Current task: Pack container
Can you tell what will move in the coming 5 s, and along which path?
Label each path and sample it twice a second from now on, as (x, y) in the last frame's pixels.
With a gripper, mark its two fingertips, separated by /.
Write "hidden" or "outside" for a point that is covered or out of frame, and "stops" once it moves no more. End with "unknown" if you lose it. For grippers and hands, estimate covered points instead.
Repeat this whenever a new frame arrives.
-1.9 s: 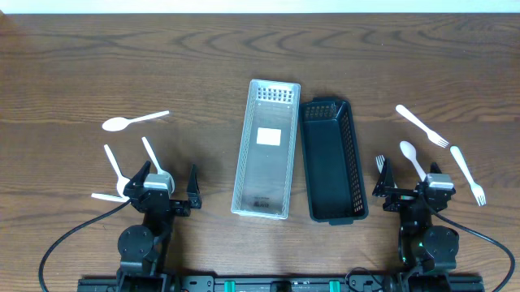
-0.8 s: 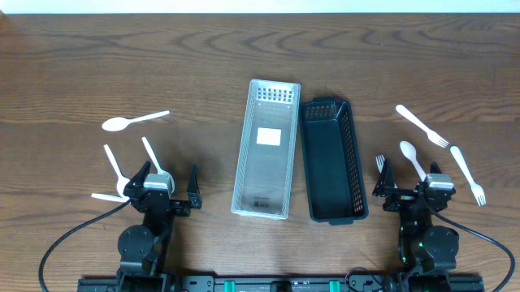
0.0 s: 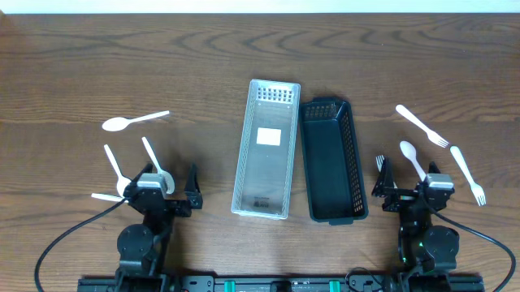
black plastic basket: (333, 161) (333, 161) (333, 161) (333, 161) (330, 161) (326, 161) (320, 161) stops
robot's left gripper: (152, 164)/(193, 166) (141, 141)/(187, 140) (159, 152)/(199, 149) (176, 163)/(196, 162) (212, 159)/(213, 159) (217, 164)/(217, 165) (233, 175)/(234, 175) (232, 177)/(233, 177) (208, 148)/(234, 155) (129, 146)/(167, 139) (115, 150)/(155, 139)
robot's right gripper: (386, 159)/(429, 163) (390, 136)/(437, 139) (385, 140)/(409, 141) (373, 158)/(380, 158) (363, 161)/(371, 162) (362, 162)/(369, 163) (348, 160)/(356, 160) (347, 157)/(357, 158) (382, 130)/(419, 130) (387, 151)/(430, 148) (367, 171)/(405, 165)

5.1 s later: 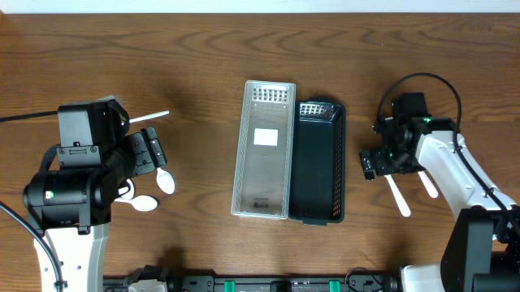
white plastic fork: (393, 186) (393, 186) (387, 190) (387, 180) (386, 170) (386, 161) (341, 163) (316, 167) (322, 175) (327, 182) (327, 182)
robot's right gripper: (366, 171)/(403, 165) (365, 185)/(396, 180) (373, 185)/(387, 182) (379, 183)/(383, 183) (379, 180)/(382, 180) (380, 144)/(383, 144) (322, 116)/(325, 116) (309, 162)/(323, 163) (325, 105)/(356, 104) (402, 115)/(443, 109) (394, 153)/(429, 145)

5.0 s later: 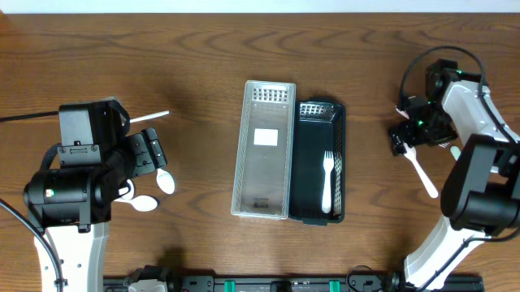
white plastic spoon: (418, 169) (418, 169) (418, 169) (418, 169) (417, 169) (404, 149) (348, 123) (318, 159) (316, 167) (313, 165) (312, 165)
robot's right gripper: (394, 153)/(429, 145) (392, 159)/(423, 152) (394, 157)/(424, 150) (400, 156)/(418, 151) (404, 155)/(415, 152) (393, 137)/(404, 136) (325, 95)/(338, 97) (315, 140)/(326, 143) (307, 142)/(331, 145) (380, 61)/(425, 50) (432, 92)/(465, 73)

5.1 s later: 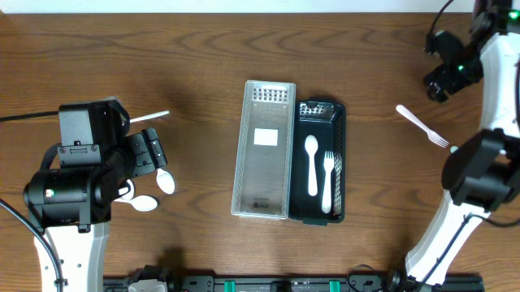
white plastic fork: (422, 127) (422, 127) (422, 127) (422, 127) (424, 125) (424, 125) (422, 125) (421, 126) (402, 118) (368, 105) (334, 115)
robot's right gripper: (428, 98)/(459, 79) (419, 118)/(443, 103) (415, 132)/(437, 118) (424, 134)/(439, 125) (426, 132)/(434, 127) (415, 128)/(422, 124) (416, 128)/(421, 124) (418, 127)/(421, 125) (413, 120)/(416, 119) (384, 67)/(388, 66) (327, 113)/(330, 114)

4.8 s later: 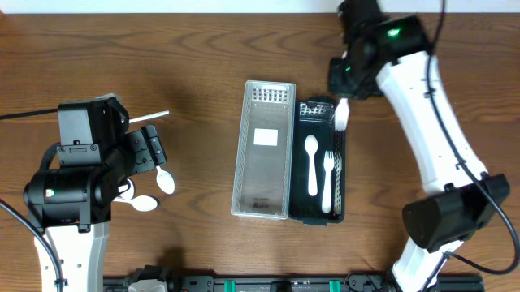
white plastic fork: (344, 96) (314, 153) (311, 158) stops
robot's right gripper: (339, 94)/(342, 95) (313, 153)/(317, 153) (307, 149)/(332, 148) (452, 84)/(506, 88) (486, 142)/outside (450, 149)/(493, 164) (379, 194)/(423, 203) (419, 160)/(461, 179) (449, 177)/(492, 186) (453, 189)/(496, 184) (451, 198)/(490, 192)

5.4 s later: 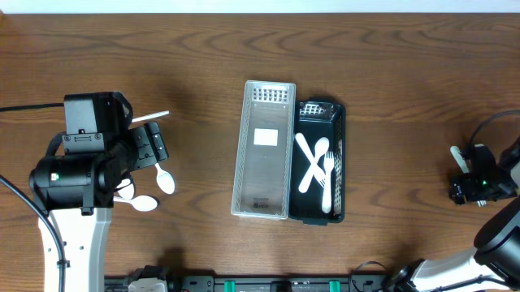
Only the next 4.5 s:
pale green plastic fork: (468, 176) (465, 177) (463, 177) (462, 177) (464, 177) (444, 151) (416, 132) (362, 144) (319, 156) (320, 159)
robot's right gripper: (453, 195)/(487, 191) (454, 193)/(481, 190) (457, 192)/(476, 192) (460, 194)/(472, 194) (462, 192)/(471, 193) (454, 180)/(462, 183) (397, 130)/(406, 131) (317, 130)/(325, 129) (317, 174)/(326, 174) (301, 167)/(336, 166)

